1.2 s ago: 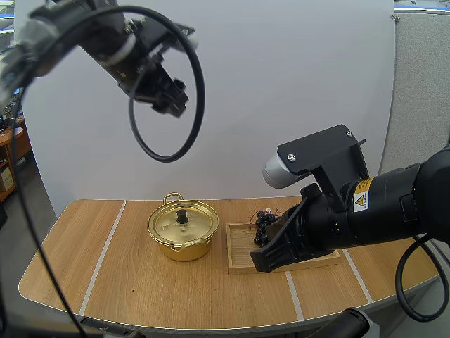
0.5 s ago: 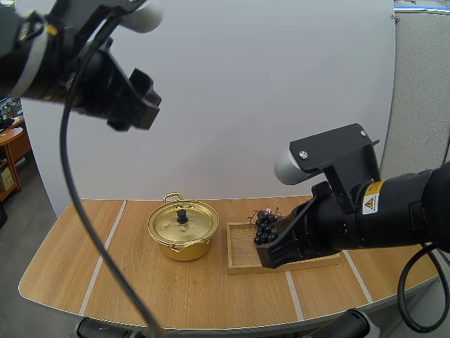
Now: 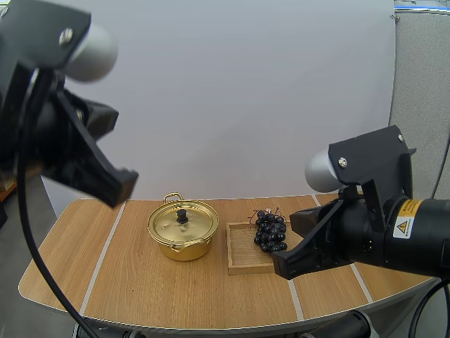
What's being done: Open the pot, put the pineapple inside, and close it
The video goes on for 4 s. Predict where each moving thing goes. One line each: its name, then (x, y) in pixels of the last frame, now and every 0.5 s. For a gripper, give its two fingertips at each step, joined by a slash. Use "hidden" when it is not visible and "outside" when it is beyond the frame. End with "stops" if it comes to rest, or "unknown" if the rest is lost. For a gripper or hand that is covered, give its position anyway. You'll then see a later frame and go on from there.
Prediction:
left gripper: (127, 187)/(112, 118) (156, 249)/(119, 177) (157, 238)/(116, 180) (160, 238)/(118, 192) (167, 262)/(126, 222) (172, 273)/(131, 235) stops
right gripper: (279, 265)/(295, 222) (277, 227)/(304, 186) (270, 236)/(299, 199) (264, 251)/(294, 217) (264, 274)/(293, 240) (265, 280)/(295, 246) stops

